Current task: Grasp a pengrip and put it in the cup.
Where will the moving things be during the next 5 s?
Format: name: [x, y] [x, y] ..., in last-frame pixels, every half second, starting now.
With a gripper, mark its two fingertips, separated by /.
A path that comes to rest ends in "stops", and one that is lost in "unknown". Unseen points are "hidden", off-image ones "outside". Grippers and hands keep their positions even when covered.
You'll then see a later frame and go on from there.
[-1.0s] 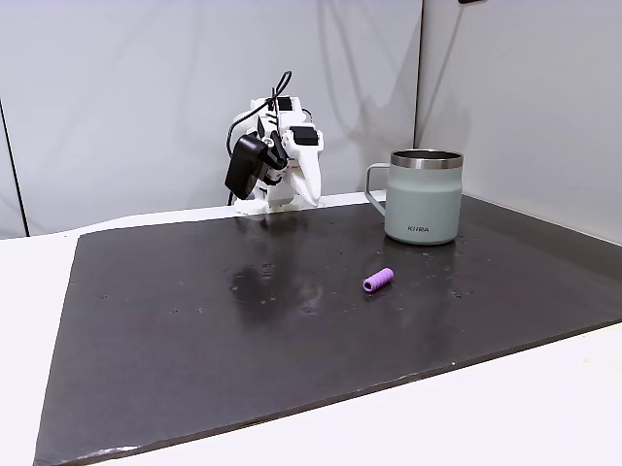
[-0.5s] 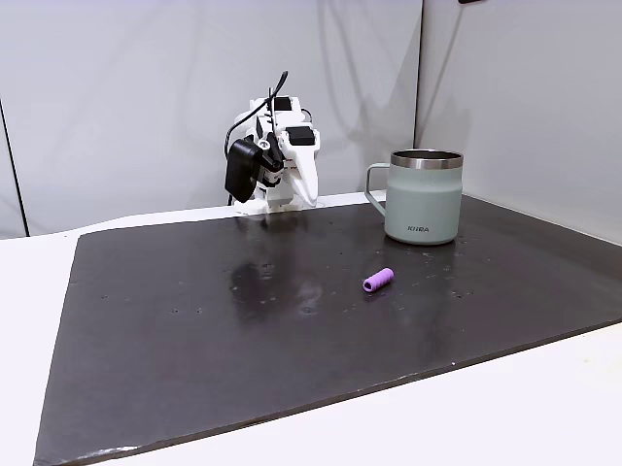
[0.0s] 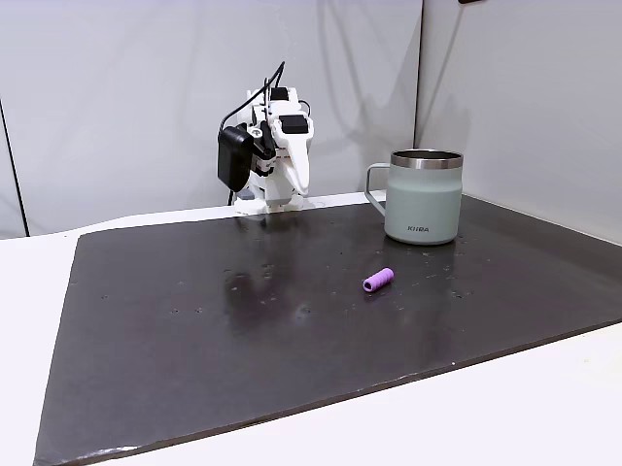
purple pen grip: [378, 280] [378, 280] [378, 280] [378, 280] [378, 280] [378, 280] [378, 280] [375, 263] [371, 246] [378, 216] [401, 167]
white robot gripper: [302, 195]/[305, 191] [315, 167]/[318, 162] [331, 163]/[336, 156] [331, 184]/[342, 178] [357, 202]/[380, 197] [364, 236]/[389, 238] [367, 266]/[392, 274] [367, 254]/[385, 261] [367, 243]/[378, 248] [375, 216]/[384, 220] [395, 168]/[407, 169]

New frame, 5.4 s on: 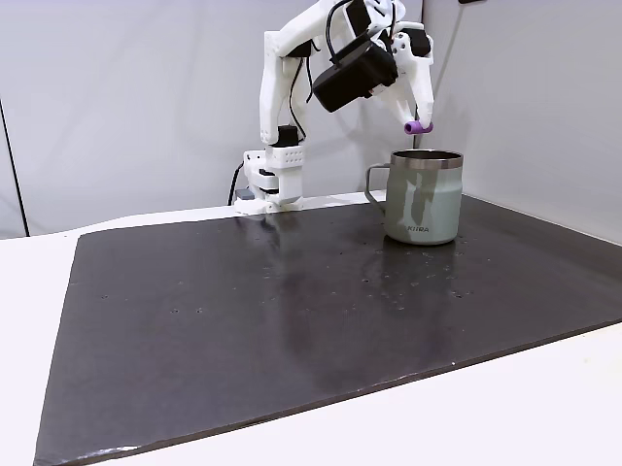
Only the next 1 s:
purple pen grip: [419, 127] [425, 136] [431, 145]
white robot gripper: [410, 129]/[426, 128] [417, 137]/[435, 133] [423, 144]/[443, 137]

